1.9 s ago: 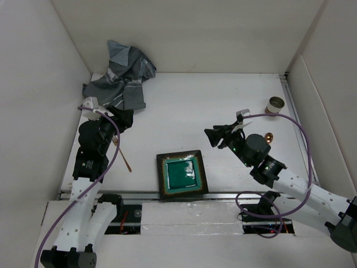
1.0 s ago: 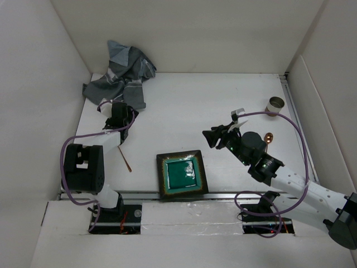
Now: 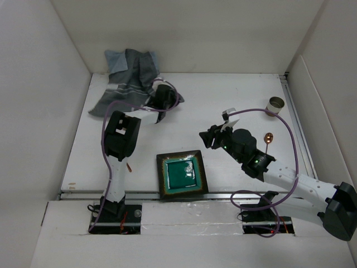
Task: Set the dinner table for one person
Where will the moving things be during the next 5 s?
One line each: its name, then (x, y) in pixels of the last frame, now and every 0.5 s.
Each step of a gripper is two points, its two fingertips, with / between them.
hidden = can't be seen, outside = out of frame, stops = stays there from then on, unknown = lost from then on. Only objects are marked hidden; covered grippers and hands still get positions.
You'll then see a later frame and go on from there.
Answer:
grey striped cloth placemat: (133, 83) (152, 99) (152, 99) (152, 99) (152, 99) (152, 99) (152, 99) (152, 99) (152, 97) (167, 81) (178, 82)
copper fork: (122, 154) (128, 161) stops
robot's left gripper: (178, 99)/(180, 99) (196, 115)/(206, 114) (139, 114)/(146, 107) (135, 136)/(141, 128) (133, 146)/(137, 139) (131, 144)/(134, 137) (132, 139)/(132, 138) (132, 138)/(132, 137) (129, 133)/(130, 132) (123, 74)/(124, 73) (99, 38)/(100, 37)
robot's right gripper: (199, 132)/(207, 129) (211, 125)/(211, 125) (198, 116)/(210, 117) (198, 106)/(208, 111) (200, 105)/(211, 109) (200, 107)/(210, 110) (206, 105)/(216, 110) (199, 102)/(205, 110) (199, 99)/(199, 99) (212, 54)/(212, 54) (250, 35)/(250, 35)

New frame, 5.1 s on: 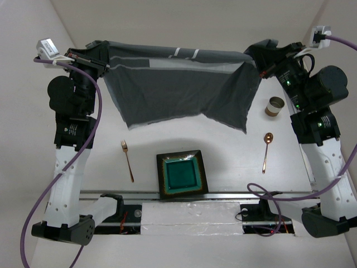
grey striped cloth placemat: (180, 84) (183, 108) (179, 68) (181, 93) (181, 102) (185, 106) (185, 109) stops
robot's left gripper: (103, 41)/(104, 40) (131, 60)/(132, 59) (124, 40)/(125, 39) (138, 122)/(138, 122) (139, 126)/(140, 126) (141, 127)/(141, 126) (135, 127)/(140, 121) (131, 103)/(132, 102) (139, 121)/(140, 121) stops
robot's right gripper: (253, 43)/(253, 43) (229, 61)/(229, 61) (230, 41)/(230, 41) (221, 115)/(221, 115) (223, 121)/(223, 121) (226, 126)/(226, 126) (229, 119)/(236, 123) (229, 130)/(229, 130) (202, 170)/(209, 169) (195, 168)/(200, 168) (228, 131)/(228, 131)

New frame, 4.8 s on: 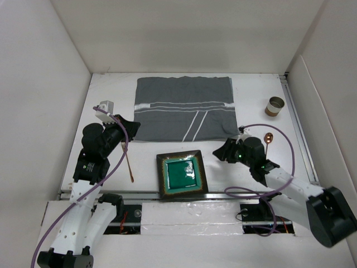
square green plate: (182, 174) (182, 174) (182, 174) (182, 174) (182, 174) (175, 173) (164, 154) (176, 121) (175, 105) (180, 101) (181, 106)
robot's left gripper: (138, 122)/(139, 122) (138, 123)/(139, 123) (138, 123)/(139, 123) (137, 124)/(138, 124) (137, 124)/(139, 124) (137, 124)/(139, 124) (136, 124)/(138, 124) (133, 123)/(134, 123) (130, 123)/(137, 122) stops
robot's right gripper: (213, 152)/(218, 153) (230, 124)/(230, 124) (232, 130)/(232, 130) (208, 151)/(215, 151) (197, 170)/(203, 169) (192, 171)/(192, 171) (176, 138)/(176, 138) (193, 117)/(193, 117) (191, 100)/(191, 100) (197, 97)/(197, 97) (195, 102)/(195, 102)

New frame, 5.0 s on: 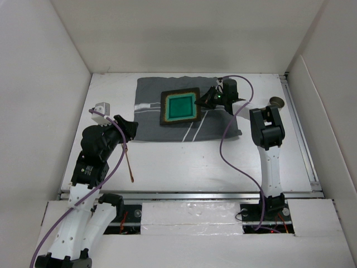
copper fork: (128, 161) (128, 161) (128, 161) (128, 161) (128, 161) (129, 160) (131, 154) (137, 107) (148, 110) (150, 109) (151, 109)
robot's left gripper: (130, 123)/(136, 122) (127, 123)/(134, 121) (127, 127)/(130, 126) (128, 147)/(133, 144) (125, 154)/(130, 151) (126, 155)/(128, 154) (127, 150)/(129, 150) (135, 97)/(136, 97) (148, 100)/(149, 100) (150, 102)/(151, 101) (150, 102)/(151, 102)
robot's right gripper: (195, 102)/(195, 102) (194, 101)/(197, 104) (207, 87)/(214, 90) (223, 103)/(224, 103) (231, 101)/(233, 101) (234, 102)/(236, 102) (237, 102)/(239, 102) (235, 103)/(236, 104) (231, 105)/(233, 106) (228, 107)/(230, 107) (227, 108)/(229, 108)

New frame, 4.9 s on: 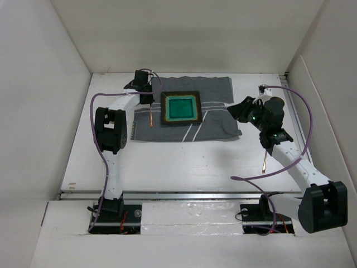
copper spoon: (267, 152) (267, 152) (267, 152) (267, 152) (267, 152) (267, 152) (267, 152) (266, 152) (264, 151) (260, 150) (236, 118)
robot's left gripper: (150, 102)/(151, 102) (149, 103)/(152, 102) (151, 93)/(152, 93) (158, 117)/(159, 117) (154, 153)/(156, 155) (152, 156)/(154, 159) (152, 156)/(154, 159) (152, 156)/(154, 159) (151, 156)/(153, 159) (150, 156)/(153, 159) (149, 154)/(151, 156)
robot's right gripper: (227, 107)/(229, 108) (227, 108)/(229, 108) (228, 108)/(228, 108) (248, 126)/(248, 126) (260, 146)/(266, 151) (270, 149)/(275, 153) (268, 144)/(273, 147) (266, 145)/(268, 147) (262, 146)/(264, 146) (261, 145)/(261, 145) (242, 114)/(242, 114)

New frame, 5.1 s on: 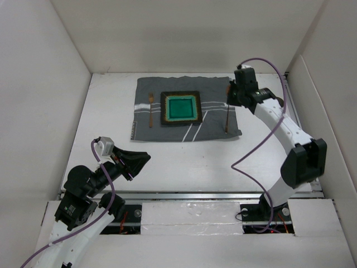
copper spoon: (228, 108) (210, 110) stops
white and brown cup: (274, 106) (274, 106) (274, 106) (274, 106) (274, 106) (275, 106) (275, 106) (275, 106) (247, 67) (222, 82) (221, 83)
robot's left gripper: (148, 152)/(150, 155) (146, 142)/(149, 143) (147, 140)/(150, 141) (147, 139)/(151, 141) (147, 139)/(150, 140) (147, 140)/(151, 141) (147, 141)/(151, 143) (149, 140)/(153, 142) stops
robot's right gripper: (230, 101)/(230, 101) (210, 104)/(210, 104) (211, 101)/(211, 101) (209, 104)/(209, 104) (209, 102)/(214, 103) (257, 92)/(258, 92) (270, 97)/(277, 101) (272, 100)/(272, 100) (242, 60)/(242, 60) (219, 78)/(219, 78) (218, 78)/(218, 78)

